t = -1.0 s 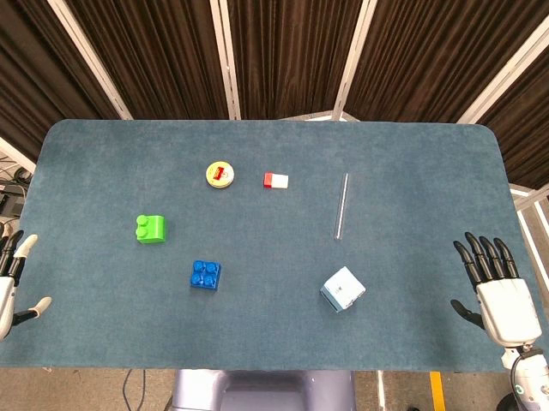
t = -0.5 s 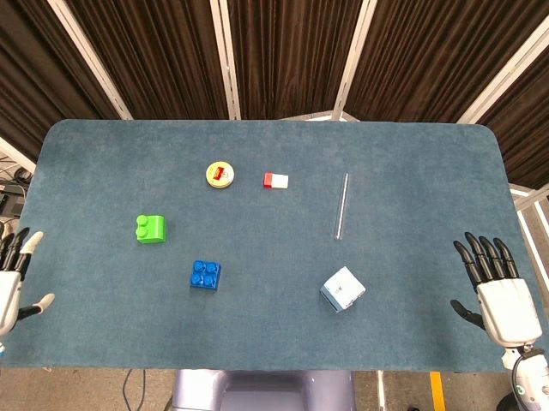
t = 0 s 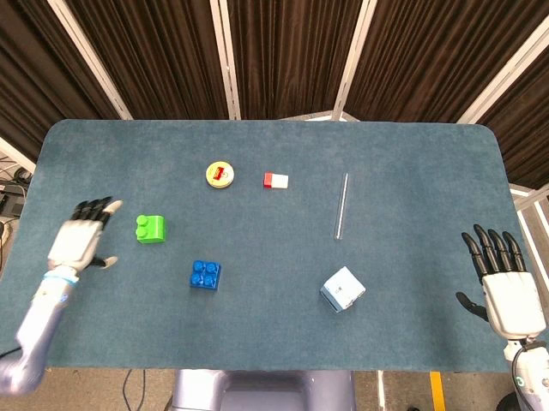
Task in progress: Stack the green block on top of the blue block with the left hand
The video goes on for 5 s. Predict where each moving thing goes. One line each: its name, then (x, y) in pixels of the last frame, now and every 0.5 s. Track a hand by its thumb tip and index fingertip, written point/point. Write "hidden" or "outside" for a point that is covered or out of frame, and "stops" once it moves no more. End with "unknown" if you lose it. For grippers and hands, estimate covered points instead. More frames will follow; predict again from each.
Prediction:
green block: (151, 229) (151, 229) (152, 229) (163, 233) (186, 250) (198, 265) (203, 272) stops
left robot hand: (116, 259)/(120, 202) (140, 246)/(148, 198) (147, 246)/(154, 206) (160, 249)/(165, 216) (180, 267)/(191, 232) (190, 281)/(205, 247) (195, 287)/(211, 254) (195, 287)/(213, 250) (187, 280)/(211, 227) (136, 273)/(143, 214) (60, 291)/(40, 229)
right robot hand: (457, 294)/(463, 234) (462, 288)/(470, 227) (465, 288)/(475, 228) (465, 288)/(475, 227) (465, 287)/(474, 227) (469, 288)/(479, 228) (470, 289)/(480, 228) (469, 289)/(479, 228) (468, 290)/(478, 229) (464, 292)/(474, 230) (456, 294)/(464, 233)

